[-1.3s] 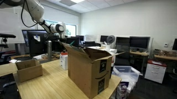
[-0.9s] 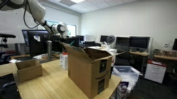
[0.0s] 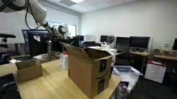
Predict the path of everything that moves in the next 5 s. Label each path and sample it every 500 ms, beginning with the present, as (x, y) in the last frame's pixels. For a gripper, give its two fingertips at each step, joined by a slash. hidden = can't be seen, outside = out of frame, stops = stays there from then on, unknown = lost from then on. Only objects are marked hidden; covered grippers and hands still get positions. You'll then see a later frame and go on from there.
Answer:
gripper: (67, 54)/(66, 53) (68, 54)/(66, 53) (68, 52)/(66, 52) (68, 51)/(66, 50) (68, 50)/(67, 50) (66, 50)/(66, 50) (63, 53)/(62, 53) (61, 54)/(61, 54) (62, 53)/(62, 53) (61, 51)/(61, 51) (58, 53)/(58, 53)

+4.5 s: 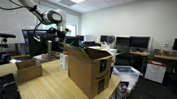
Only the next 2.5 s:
gripper: (61, 51)/(61, 51) (58, 53)/(57, 53) (55, 53)/(53, 51) (54, 53)/(50, 50) stops

